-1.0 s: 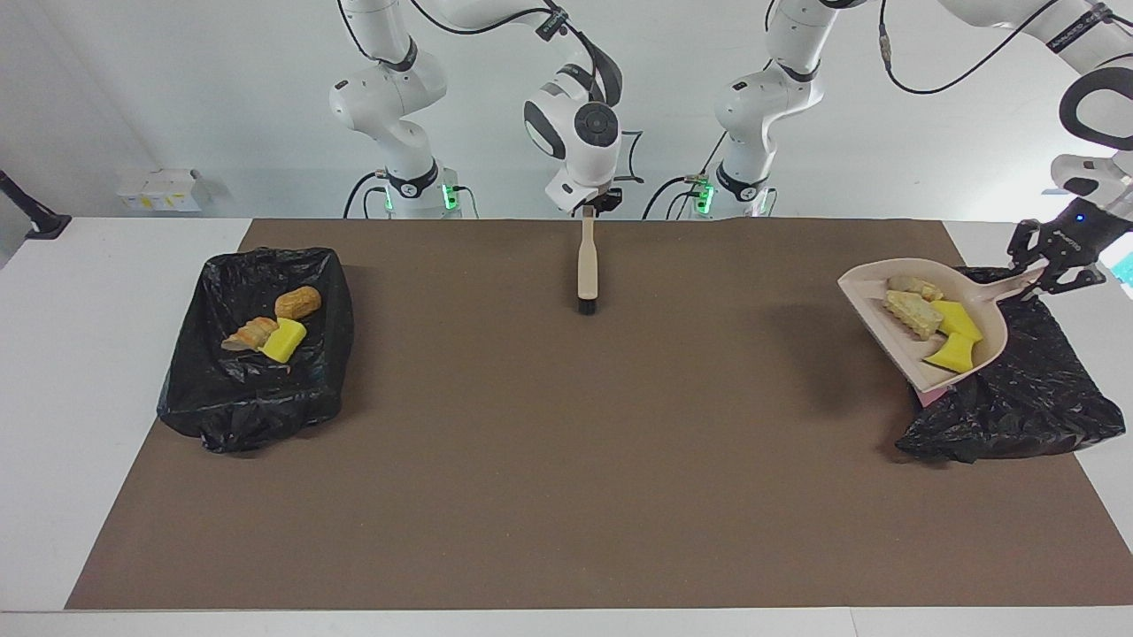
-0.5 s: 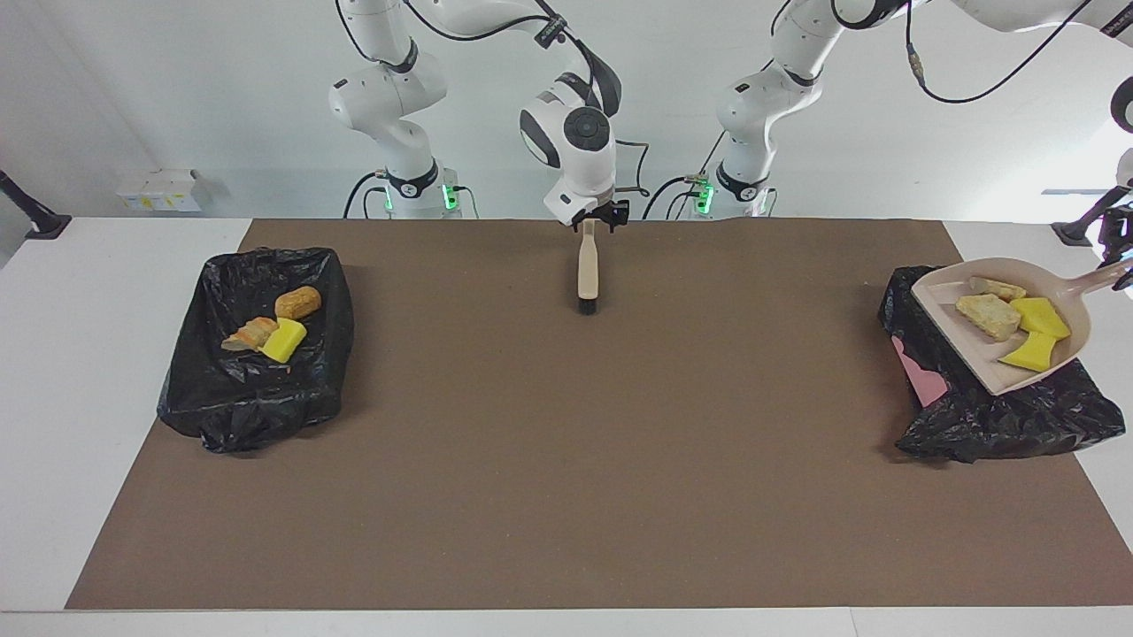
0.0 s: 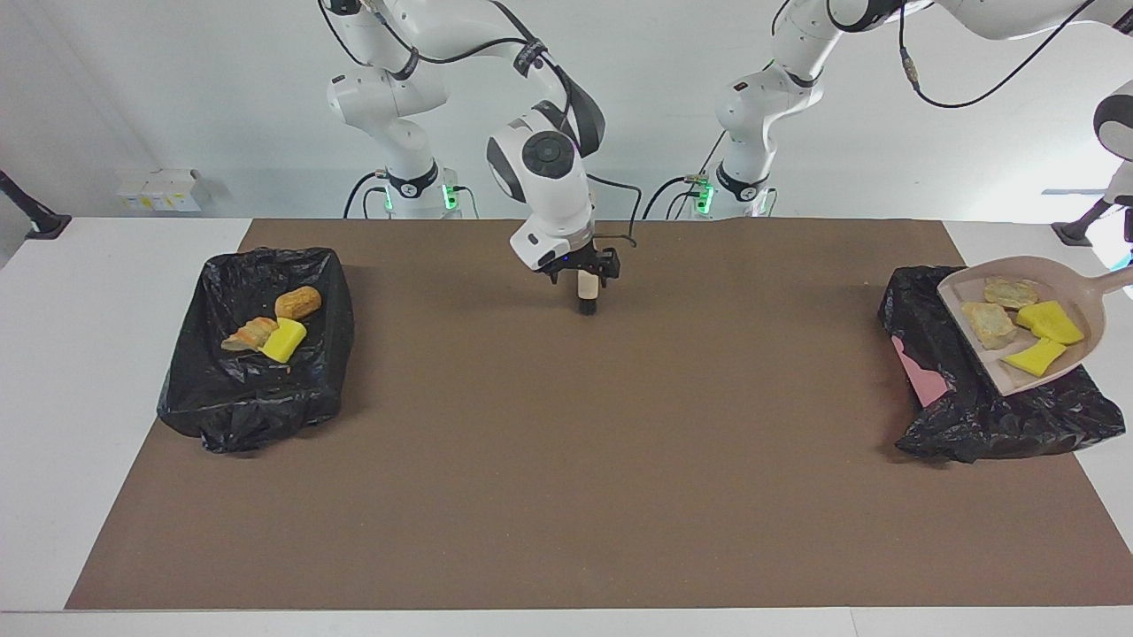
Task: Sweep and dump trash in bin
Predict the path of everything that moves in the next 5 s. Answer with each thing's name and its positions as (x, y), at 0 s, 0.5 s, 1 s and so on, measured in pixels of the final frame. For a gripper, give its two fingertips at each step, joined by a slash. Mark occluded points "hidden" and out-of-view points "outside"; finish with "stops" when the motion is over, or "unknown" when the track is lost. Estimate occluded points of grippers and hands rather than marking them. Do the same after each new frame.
beige dustpan: (1029, 318) (1062, 310) (1072, 291) (1070, 283) (1012, 315) (934, 348) (846, 365) (738, 378) (629, 399) (586, 405) (581, 405)
pale pastry piece: (988, 322) (961, 338) stops
pale pastry piece: (1011, 292) (981, 324) (986, 325) (990, 326) hidden (990, 326) stops
yellow sponge piece: (1050, 322) (1027, 333) (1031, 344) (1034, 352) hidden (1034, 352) stops
robot's left gripper: outside outside outside outside (1091, 229)/(1113, 240) (967, 260)/(989, 267) (839, 273)/(859, 275) (719, 289)/(738, 290) (618, 321)/(635, 322) (570, 332)/(590, 333) (610, 344)/(658, 339)
robot's right gripper: (558, 280)/(603, 283) (477, 325)/(527, 329) (396, 300)/(453, 306) (338, 243)/(400, 251) (331, 231)/(394, 239) (323, 212)/(386, 222) (311, 202)/(374, 213) (301, 202)/(365, 211) (297, 200)/(361, 208) (299, 200)/(364, 207) (305, 196)/(370, 202)

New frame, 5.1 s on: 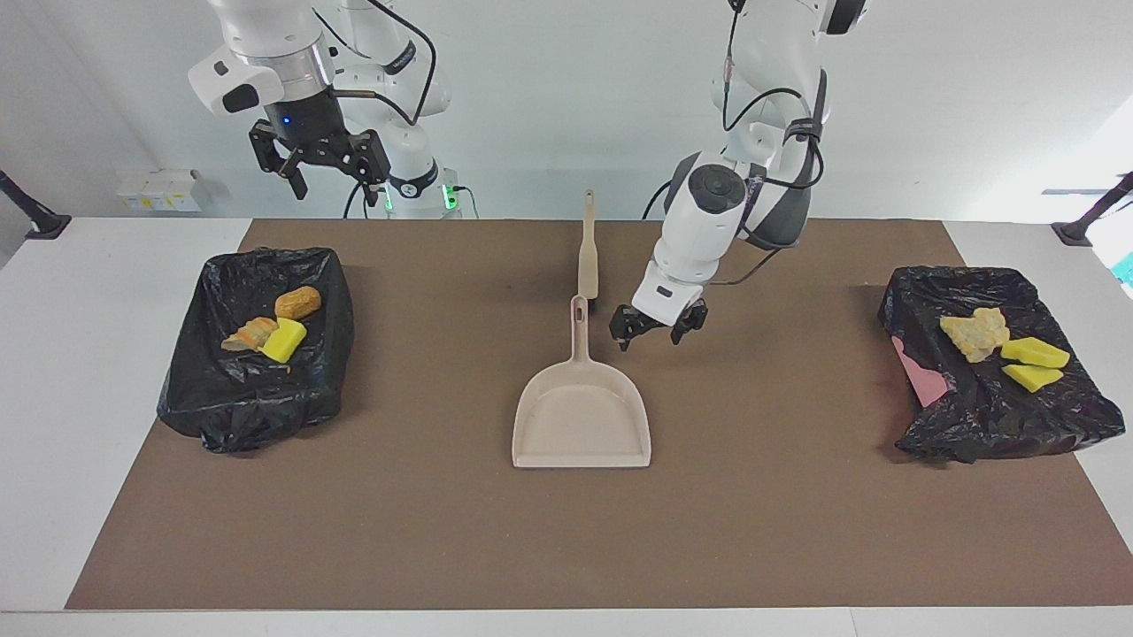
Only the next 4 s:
robot's left gripper: (625, 349)/(672, 342) (708, 358)/(758, 354) (806, 342)/(858, 343) (870, 317)/(926, 317) (877, 270)/(937, 274) (878, 244)/(939, 248) (886, 229)/(949, 231) stops
robot's right gripper: (305, 195)/(371, 202) (306, 195)/(371, 202) (306, 195)/(371, 202) (295, 196)/(359, 204) (289, 196)/(353, 204) (284, 196)/(348, 205) stops

